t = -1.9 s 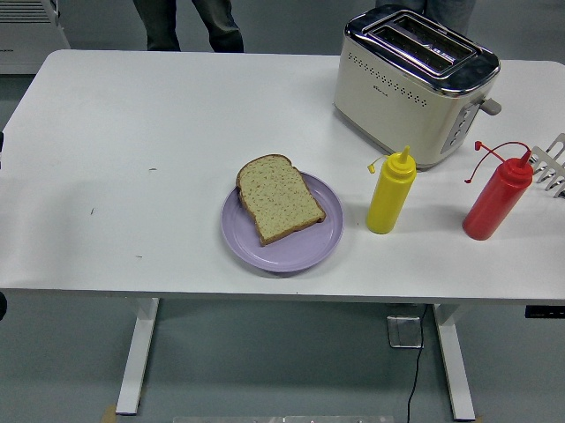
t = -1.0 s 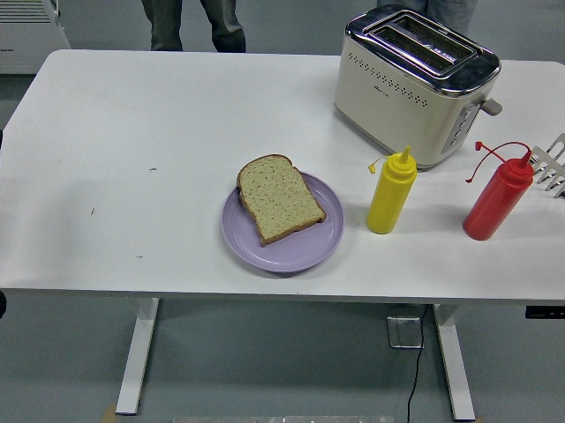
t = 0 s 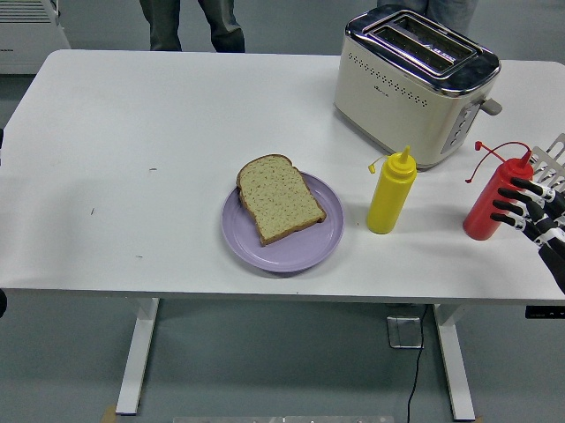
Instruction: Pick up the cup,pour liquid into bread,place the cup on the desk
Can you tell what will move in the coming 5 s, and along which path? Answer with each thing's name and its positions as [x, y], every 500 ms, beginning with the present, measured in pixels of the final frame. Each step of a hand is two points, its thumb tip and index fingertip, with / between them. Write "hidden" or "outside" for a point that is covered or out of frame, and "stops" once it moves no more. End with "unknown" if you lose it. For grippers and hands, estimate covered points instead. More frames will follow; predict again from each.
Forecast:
right robot hand: [530, 204]/[511, 181] [478, 224]/[458, 199] [439, 232]/[430, 199] [433, 210]/[427, 172] [430, 197]/[428, 157] [434, 195]/[437, 155] [433, 190]/[437, 152] [426, 193]/[433, 155] [415, 200]/[427, 160] [404, 204]/[420, 160] [395, 201]/[411, 156]

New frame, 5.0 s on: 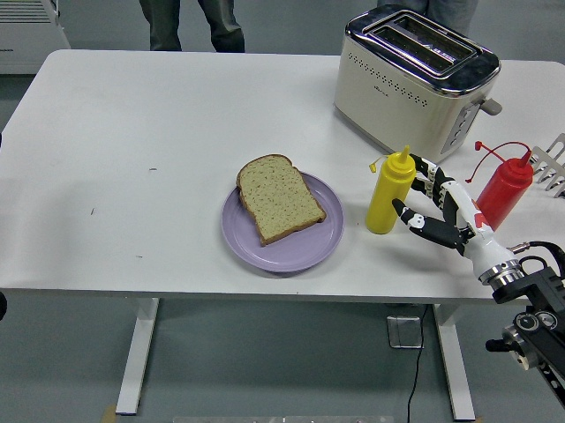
yellow squeeze bottle: [390, 192] [388, 193] [387, 193] [387, 193] [389, 191] [387, 183] [388, 152] [397, 83] [390, 13] [343, 29] [356, 12]
right robot hand: [395, 201]/[411, 156] [384, 206]/[402, 162] [378, 209]/[396, 169] [378, 206]/[395, 171] [382, 201]/[397, 171] [381, 193]/[396, 164] [381, 165]/[400, 131] [388, 104]/[414, 56] [382, 37]/[399, 0] [355, 44]/[335, 4] [369, 24]/[353, 1]

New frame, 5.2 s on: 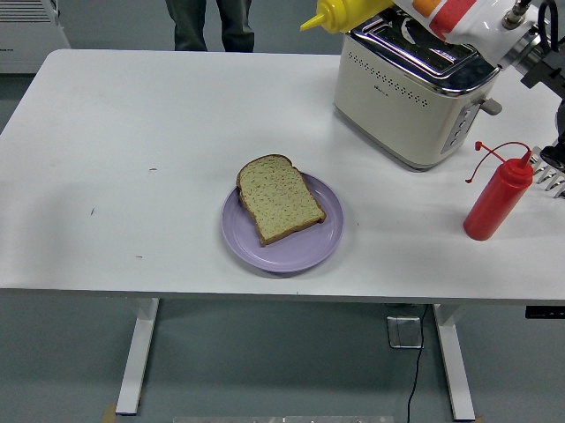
yellow squeeze bottle: [362, 5] [380, 12] [375, 0] [370, 30] [368, 22] [362, 35] [360, 60] hidden hidden hidden hidden
right robot hand: [375, 16]/[360, 0] [392, 22]/[375, 0] [388, 9]/[371, 0] [382, 39]/[362, 8] [380, 32]/[361, 1] [375, 44]/[354, 10] [374, 63]/[349, 33] outside outside outside outside

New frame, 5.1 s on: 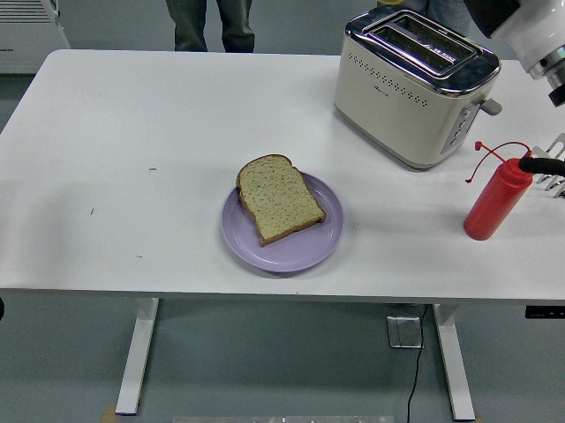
yellow squeeze bottle: hidden [399, 7] [392, 42] [408, 79] [410, 118] [406, 160] [400, 191] [396, 213] [392, 210] [393, 212] [401, 216]
right robot hand: outside [413, 7]/[432, 0] [393, 45]/[415, 9] [404, 99]/[428, 59] [405, 136]/[426, 101] [402, 175]/[418, 143] [397, 204]/[410, 176] [393, 223]/[404, 198] [389, 219]/[400, 196] [391, 219]/[400, 198] [397, 226]/[408, 205]

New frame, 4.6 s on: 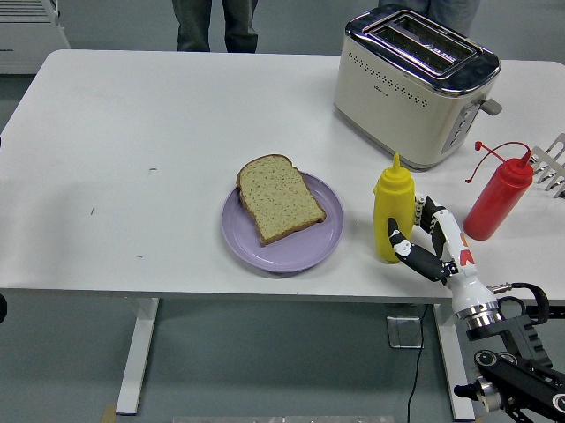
yellow squeeze bottle: [394, 212] [403, 217] [399, 226] stops
right robot hand: [391, 219]/[401, 199] [398, 227]/[410, 206] [393, 238]/[404, 213] [385, 253]/[403, 216] [395, 268]/[412, 216] [429, 269]/[449, 214] [465, 265]/[488, 215] [511, 245]/[533, 208] outside outside outside

